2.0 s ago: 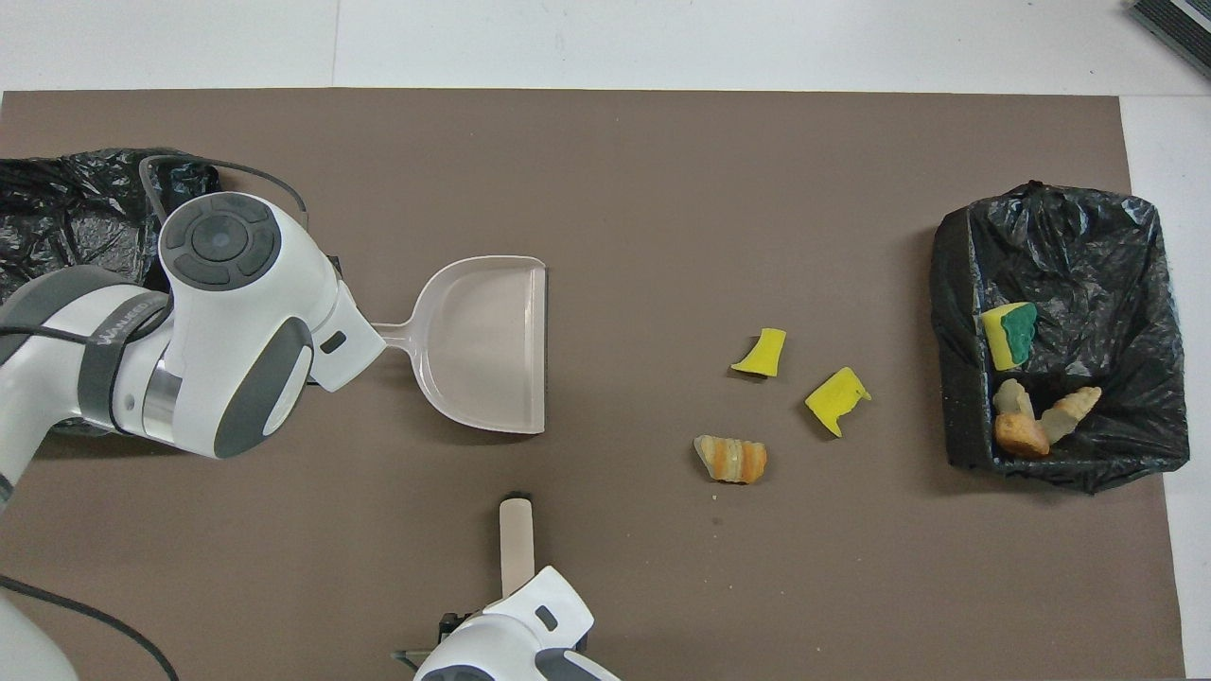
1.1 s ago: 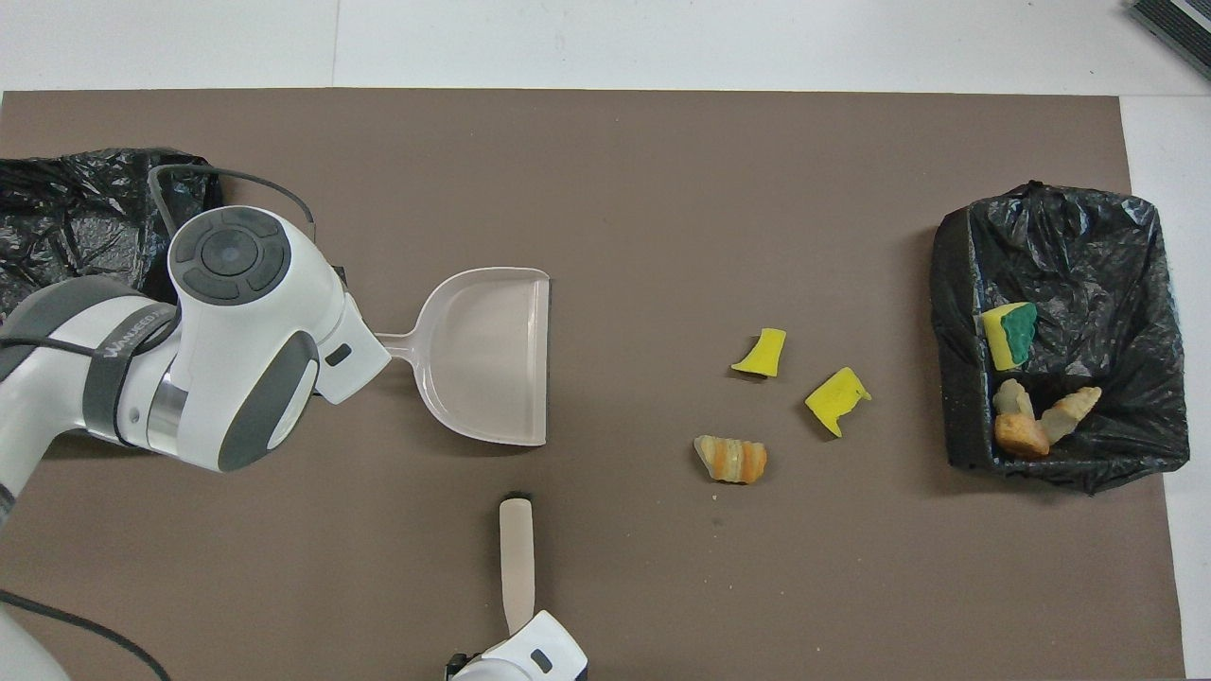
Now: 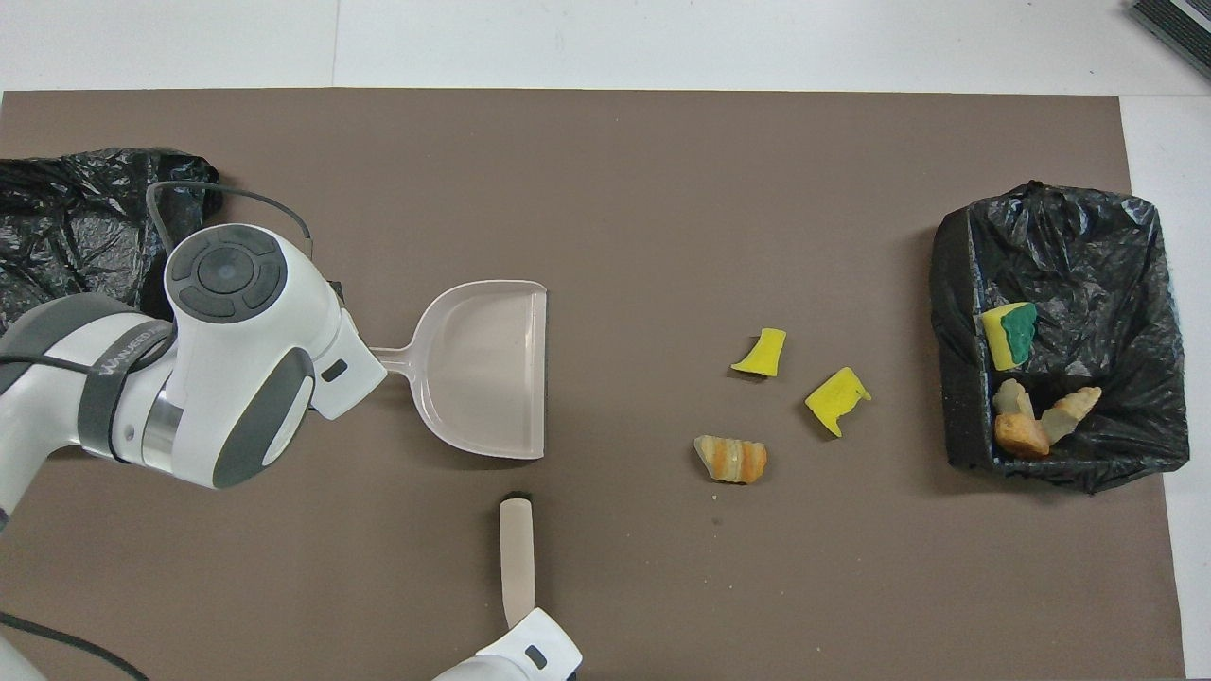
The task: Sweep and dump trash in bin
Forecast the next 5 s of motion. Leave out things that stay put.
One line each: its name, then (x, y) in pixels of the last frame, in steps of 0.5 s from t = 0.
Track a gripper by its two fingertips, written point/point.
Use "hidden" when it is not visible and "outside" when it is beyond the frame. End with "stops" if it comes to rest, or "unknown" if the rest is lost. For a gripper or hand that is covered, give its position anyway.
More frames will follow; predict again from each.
beige dustpan: (467, 367) (467, 367) (467, 367) (467, 367) (468, 371) (470, 374) (471, 376) (471, 379) (471, 383) (471, 395) (470, 405)
beige hand brush: (518, 605) (532, 590) (610, 517) (769, 446) hidden hidden (885, 461) (802, 469) (706, 482) (596, 499) (518, 476)
small yellow sponge piece: (761, 354) (761, 354) (761, 354) (761, 354) (761, 354) (761, 354) (761, 354) (753, 354) (736, 354) stops
larger yellow sponge piece: (836, 399) (836, 399) (836, 399) (836, 399) hidden hidden (836, 409) (770, 423) (687, 427) (569, 442) (491, 449)
piece of bread: (730, 458) (730, 458) (730, 458) hidden (730, 458) (730, 458) (730, 458) (707, 463) (656, 475) hidden hidden
robot's left gripper: (333, 368)/(335, 343) (333, 368)/(335, 343) (333, 368)/(335, 343) (332, 369)/(335, 343) (332, 373)/(334, 347) (333, 375)/(336, 350) (337, 377)/(339, 352) (337, 378)/(340, 353) (336, 385)/(339, 359) (334, 396)/(338, 371) (334, 409)/(337, 384)
robot's right gripper: (545, 672)/(502, 672) (541, 658)/(520, 657) (613, 581)/(592, 578) (770, 499)/(749, 493) (879, 482)/(857, 479) (926, 502)/(905, 503) (909, 509)/(889, 512) (824, 520)/(805, 522) (709, 537)/(689, 533) (591, 556)/(572, 552) (511, 542)/(490, 539)

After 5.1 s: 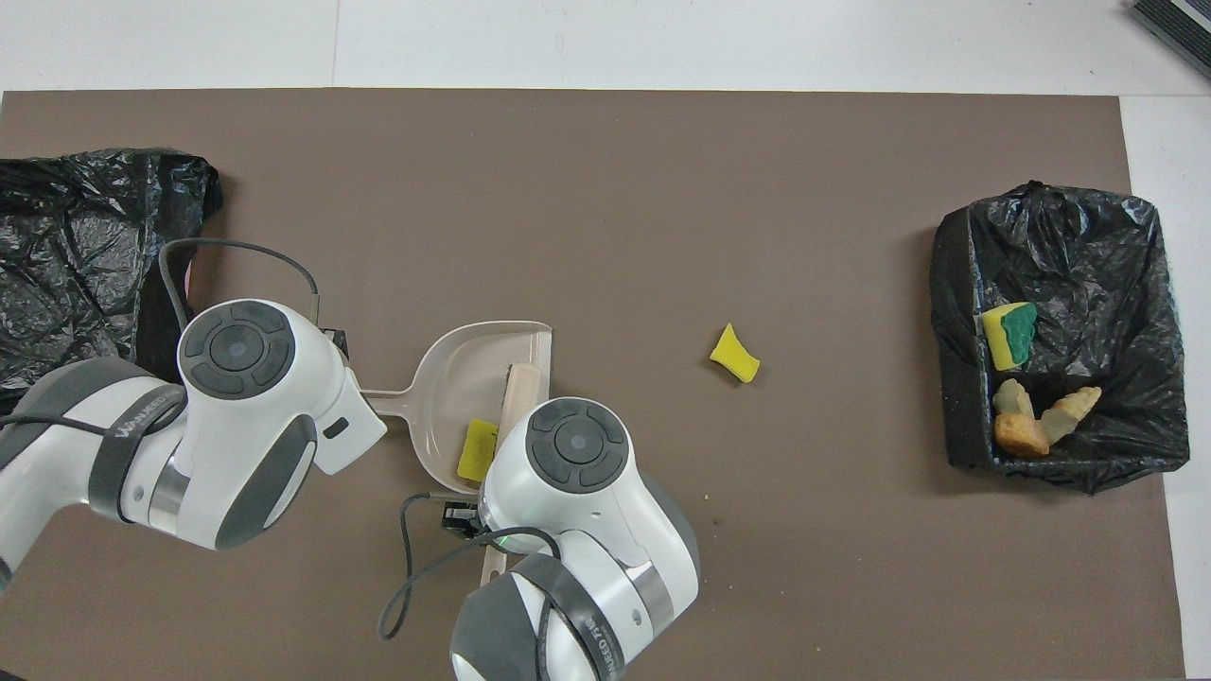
beige dustpan: (469, 407) (455, 413) (428, 425) (428, 451) (429, 456) (431, 454) (443, 424) (486, 395) (505, 377) stops
beige hand brush: (505, 471) (546, 522) (593, 595) (582, 628) (533, 565) (461, 539) (503, 517) (632, 466) (776, 411) (806, 408) (727, 439)
small yellow sponge piece: (734, 354) (734, 354) (734, 354) (734, 354) (734, 354) (734, 354) (734, 354) hidden (734, 354) (724, 356) (676, 367)
larger yellow sponge piece: (479, 450) (467, 459) (444, 472) (443, 498) (446, 501) (422, 491) (445, 463) (482, 435) (499, 417) stops
piece of bread: hidden hidden (579, 524) (579, 524) (531, 492) (454, 461) (472, 431) (508, 403) (526, 384) stops
robot's left gripper: (333, 410)/(337, 385) (326, 409)/(329, 383) (282, 428)/(285, 402) (285, 462)/(288, 436) (289, 471)/(291, 445) (291, 469)/(292, 443) (311, 454)/(309, 430) (352, 421)/(349, 397) (375, 400)/(373, 376) (371, 405)/(369, 381) (368, 411)/(365, 386)
robot's right gripper: (509, 540)/(488, 537) (571, 568)/(548, 563) (584, 668)/(563, 658) outside (533, 626)/(514, 621) (448, 606)/(427, 601) (490, 589)/(468, 585) (658, 531)/(634, 531) (816, 464)/(794, 469) (857, 448)/(838, 456) (758, 487)/(739, 493)

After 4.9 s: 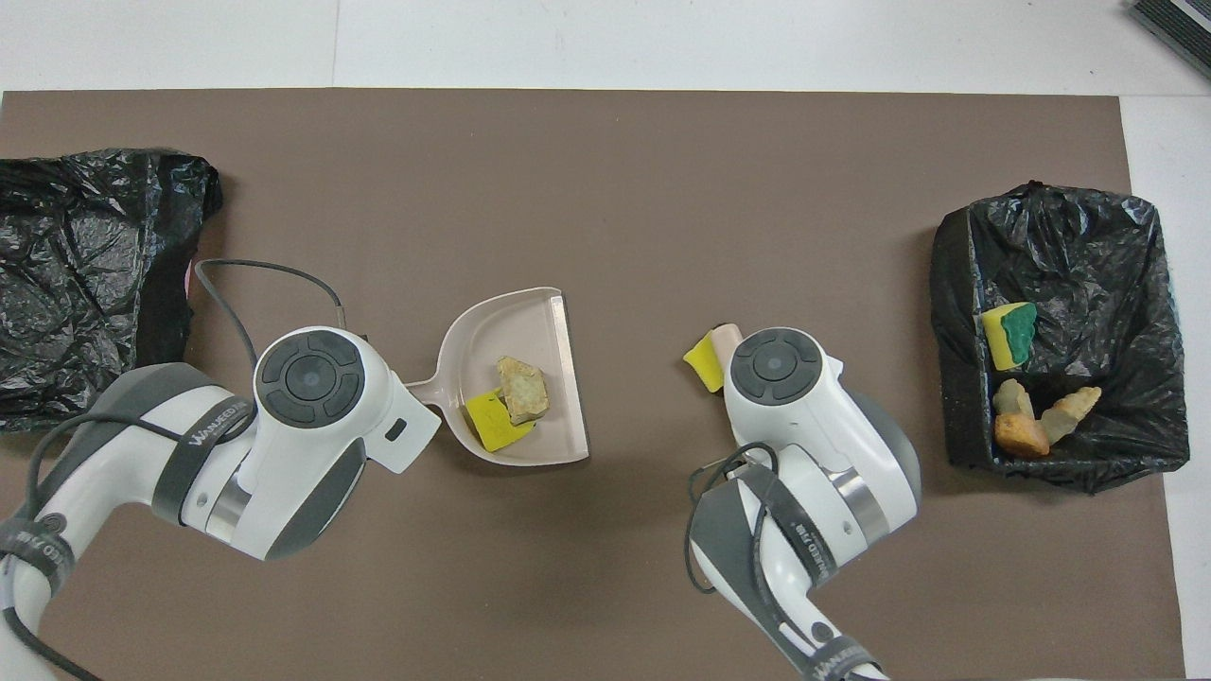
beige dustpan: (501, 380) (501, 382) (501, 384) (498, 393) (498, 393) (498, 393) (491, 392) (481, 386) (453, 367) (385, 335) (299, 308)
beige hand brush: (761, 429) (629, 467) (579, 471) (622, 473) (628, 466) (576, 465) (543, 459) (551, 456) (570, 482) (570, 521) (558, 542)
small yellow sponge piece: (706, 359) (590, 389) (546, 393) (575, 390) (584, 388) (548, 394) (523, 386) (520, 370) (502, 352) (441, 320) (361, 290)
larger yellow sponge piece: (496, 422) (496, 424) (488, 426) (485, 433) (484, 433) (484, 433) (478, 431) (467, 422) (440, 403) (376, 377) (292, 357)
piece of bread: (520, 388) (520, 392) (502, 392) (503, 399) (503, 399) (496, 396) (488, 391) (479, 382) (454, 361) (390, 332) (306, 307)
robot's left gripper: (368, 410)/(365, 386) (367, 414)/(364, 390) (367, 415)/(364, 391) (364, 414)/(363, 390) (363, 410)/(363, 386) (363, 411)/(362, 386) (361, 408)/(361, 384) (349, 402)/(350, 377) (322, 368)/(323, 343) (230, 338)/(231, 310) (122, 320)/(121, 289)
robot's right gripper: (790, 473)/(772, 480) (653, 516)/(634, 520) (598, 525)/(578, 527) (651, 527)/(632, 530) (657, 520)/(637, 522) (579, 534)/(559, 535) (549, 526)/(528, 525) (539, 522)/(517, 520) (598, 541)/(576, 543) (576, 602)/(555, 604) (574, 610)/(554, 612)

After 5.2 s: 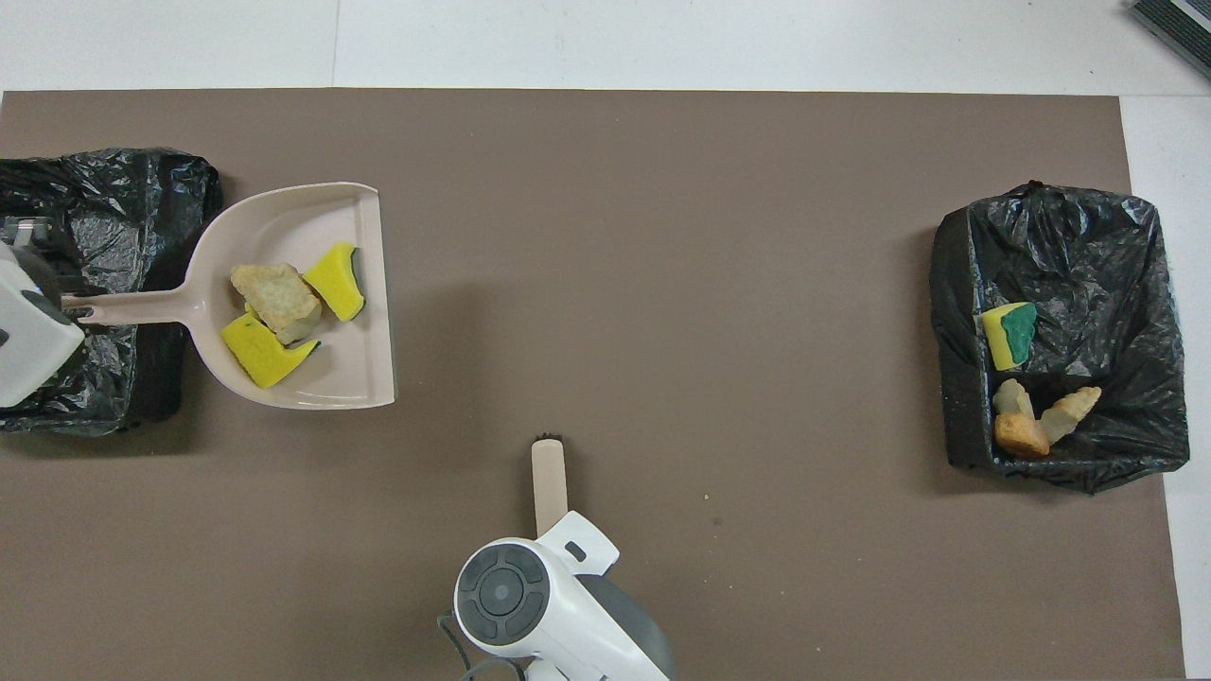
beige dustpan: (271, 299) (131, 269) (5, 289) (4, 286) (0, 240) hidden hidden hidden hidden hidden (4, 278)
small yellow sponge piece: (335, 280) (203, 248) (55, 275) (10, 278) (2, 289) (30, 307) stops
larger yellow sponge piece: (265, 350) (135, 331) (5, 353) hidden hidden hidden hidden hidden hidden (0, 365) (60, 372)
piece of bread: (278, 299) (141, 275) (5, 300) hidden hidden (0, 354) (2, 352) (2, 352) (2, 352) (2, 352) hidden
robot's left gripper: (86, 326)/(84, 294) outside outside outside outside outside outside outside outside outside outside
robot's right gripper: (569, 608)/(550, 609) (590, 597)/(519, 601) (653, 537)/(566, 545) (744, 469)/(652, 488) (883, 383)/(798, 420) (1003, 325)/(913, 355) (1122, 292)/(1025, 307) (1143, 306)/(1042, 311) (1155, 310)/(1050, 316) (1146, 310)/(1042, 317) (1143, 313)/(1038, 314)

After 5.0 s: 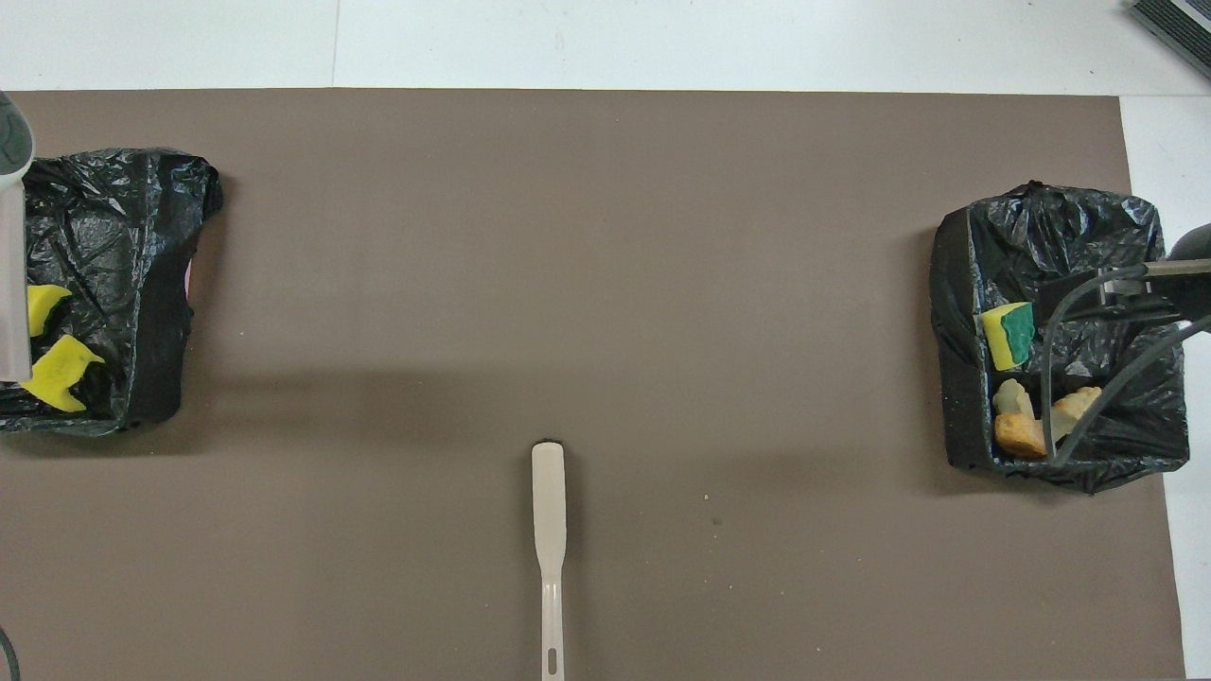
beige dustpan: (4, 278) (2, 278) (83, 256) (200, 234) (302, 207) (384, 190) (444, 193) (498, 196) (521, 202) (535, 222) (543, 238)
robot's left gripper: outside outside outside (16, 281)/(2, 250) (182, 300)/(160, 277) (301, 311)/(274, 297) (416, 311)/(389, 302) (490, 307)/(463, 304) (517, 311)/(491, 309) (533, 334)/(509, 332) (545, 336)/(509, 332)

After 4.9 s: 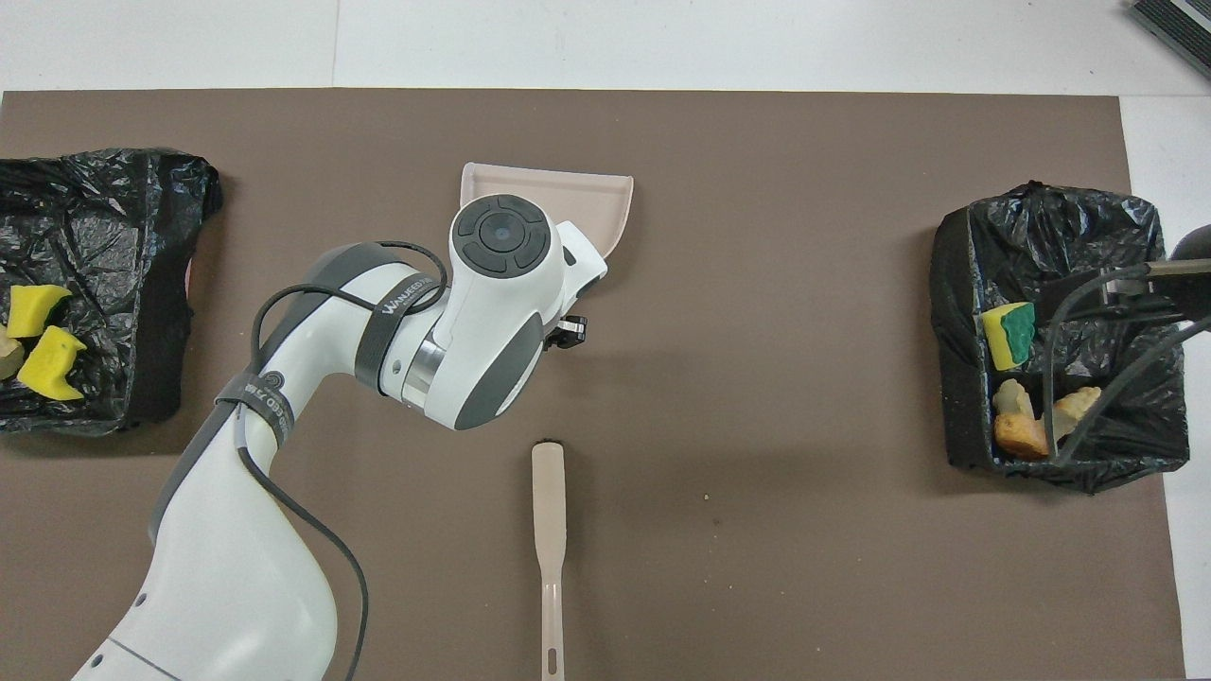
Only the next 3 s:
robot's left gripper: (542, 339)/(511, 335) (521, 294)/(445, 291) (328, 244)/(235, 247) (105, 261)/outside (73, 252)/outside (74, 308)/outside (65, 318)/outside

